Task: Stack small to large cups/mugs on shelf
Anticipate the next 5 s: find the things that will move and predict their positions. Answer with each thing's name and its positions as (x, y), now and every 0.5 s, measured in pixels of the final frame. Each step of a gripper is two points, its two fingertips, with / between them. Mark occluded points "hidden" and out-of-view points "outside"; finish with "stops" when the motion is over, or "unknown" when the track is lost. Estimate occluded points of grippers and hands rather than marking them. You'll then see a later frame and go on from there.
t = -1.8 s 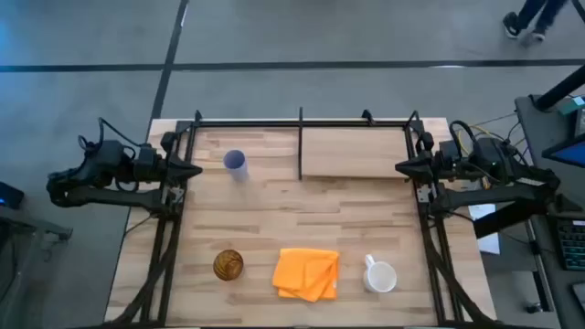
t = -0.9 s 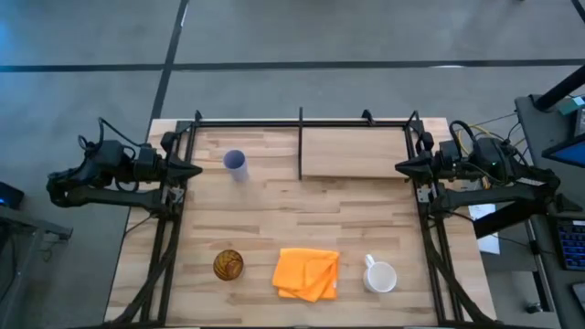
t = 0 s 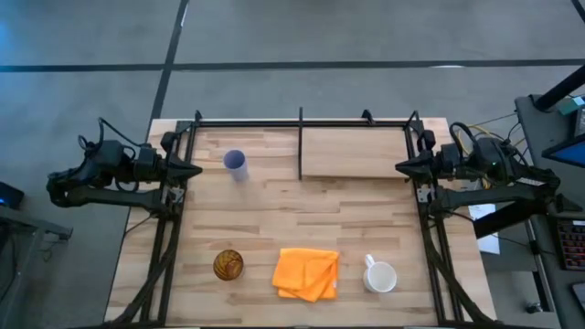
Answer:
robot's left gripper: (213, 174)/(213, 174) (213, 172)/(213, 172) (211, 163)/(211, 163) (205, 136)/(205, 136) (225, 135)/(225, 135) (249, 135)/(249, 135) (247, 132)/(247, 132) (268, 135)/(268, 135) (290, 147)/(292, 153) (299, 164)/(301, 172) (294, 157)/(295, 166)
robot's right gripper: (394, 167)/(394, 166) (396, 165)/(395, 164) (406, 145)/(405, 144) (371, 171)/(371, 170) (384, 156)/(383, 155) (359, 172)/(359, 171) (343, 178)/(343, 177) (344, 177)/(344, 176) (344, 178)/(344, 176) (346, 184)/(346, 181) (349, 202)/(348, 199)

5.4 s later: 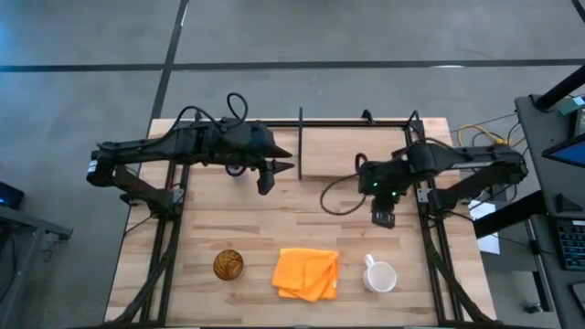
white mug: (379, 275) (379, 275) (379, 275) (379, 275) (379, 275) (379, 275) (379, 275) (379, 275) (378, 273) hidden (348, 171)
robot's right gripper: (373, 213)/(373, 210) (377, 221)/(378, 218) (381, 226)/(381, 219) (391, 250)/(393, 242) (384, 259)/(387, 252) (378, 266)/(381, 258) (383, 269)/(386, 262) (379, 270)/(382, 263) (382, 266)/(382, 266) (366, 208)/(366, 208) (359, 161)/(359, 161)

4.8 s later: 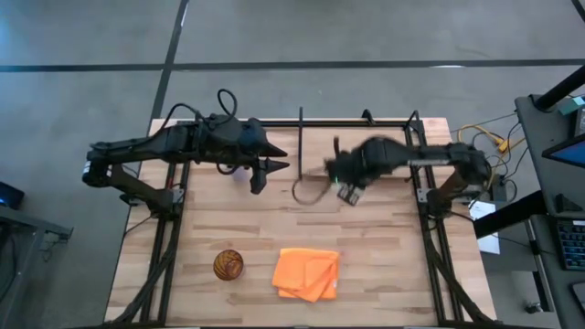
white mug: (350, 186) (339, 156) (328, 145) (326, 145) (322, 147) stops
robot's left gripper: (287, 155)/(289, 163) (282, 153)/(283, 162) (281, 153)/(281, 162) (274, 148)/(275, 157) (271, 147)/(272, 156) (270, 147)/(271, 156) (270, 147)/(271, 156) (270, 147)/(271, 155) (267, 147)/(268, 156) (242, 194)/(244, 201) (230, 234)/(229, 243)
robot's right gripper: (357, 177)/(357, 177) (346, 147)/(346, 147) (337, 143)/(337, 143) (331, 139)/(331, 139) (325, 139)/(325, 139) (326, 141)/(326, 141) (325, 144)/(326, 141) (322, 138)/(324, 135) (327, 127)/(329, 124) (332, 141)/(334, 138) (328, 153)/(329, 149)

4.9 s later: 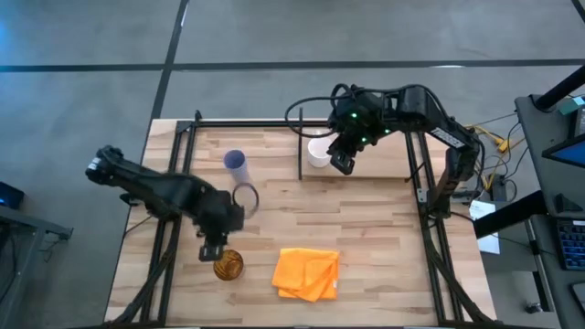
amber glass cup: (228, 265) (228, 265) (228, 265) (253, 249) (287, 205) (290, 200) (291, 201) (293, 201) (294, 202) (296, 202) hidden
robot's left gripper: (229, 235)/(228, 244) (237, 247)/(235, 256) (239, 249)/(237, 258) (250, 244)/(249, 244) (293, 190)/(293, 190) (289, 189)/(289, 189) (287, 191)/(287, 191) (290, 189)/(291, 191) (296, 186)/(298, 189) (280, 180)/(281, 184) (241, 142)/(243, 146)
robot's right gripper: (329, 152)/(330, 149) (327, 155)/(329, 152) (329, 158)/(330, 155) (329, 161)/(330, 158) (335, 190)/(336, 187) (341, 202)/(342, 198) (341, 200)/(341, 196) (341, 200)/(341, 196) (338, 199)/(339, 196) (319, 210)/(320, 206) (303, 211)/(304, 208)

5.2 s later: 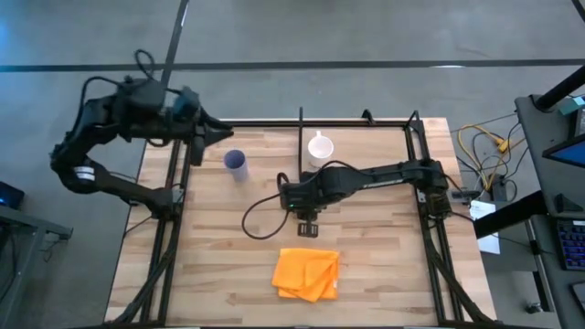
robot's left gripper: (233, 129)/(235, 133) (234, 127)/(236, 131) (242, 129)/(244, 134) (239, 128)/(240, 133) (240, 128)/(241, 133) (242, 129)/(243, 133) (245, 130)/(246, 134) stops
robot's right gripper: (300, 212)/(301, 209) (294, 210)/(295, 207) (298, 208)/(298, 206) (317, 201)/(317, 201) (344, 170)/(344, 170) (353, 146)/(354, 146) (352, 154)/(352, 153) (349, 150)/(349, 150) (350, 149)/(350, 149) (352, 155)/(352, 155) (349, 157)/(350, 155)

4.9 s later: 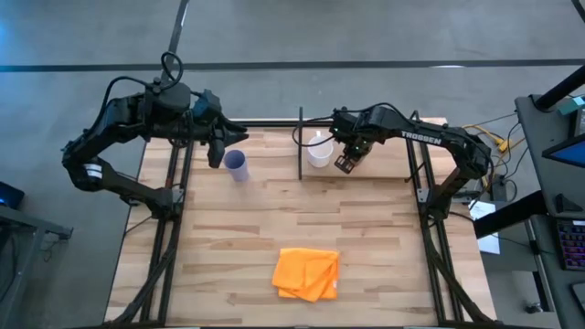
lavender plastic cup: (236, 165) (236, 165) (236, 165) (236, 165) (236, 165) (236, 165) (237, 167) (248, 177) (280, 202) (320, 203) (323, 204)
robot's left gripper: (247, 131)/(249, 135) (247, 131)/(249, 135) (246, 134)/(248, 138) (235, 151)/(238, 155) (237, 161)/(240, 165) (245, 158)/(247, 161) (241, 165)/(244, 168) (251, 183)/(251, 183) (280, 208)/(280, 208) (318, 207)/(318, 207) (320, 210)/(320, 210)
robot's right gripper: (350, 155)/(350, 154) (348, 158)/(350, 155) (350, 150)/(352, 147) (348, 142)/(351, 139) (346, 149)/(347, 146) (347, 157)/(349, 154) (349, 163)/(350, 160) (349, 162)/(350, 160) (349, 162)/(350, 159) (350, 162)/(351, 159) (370, 153)/(371, 150)

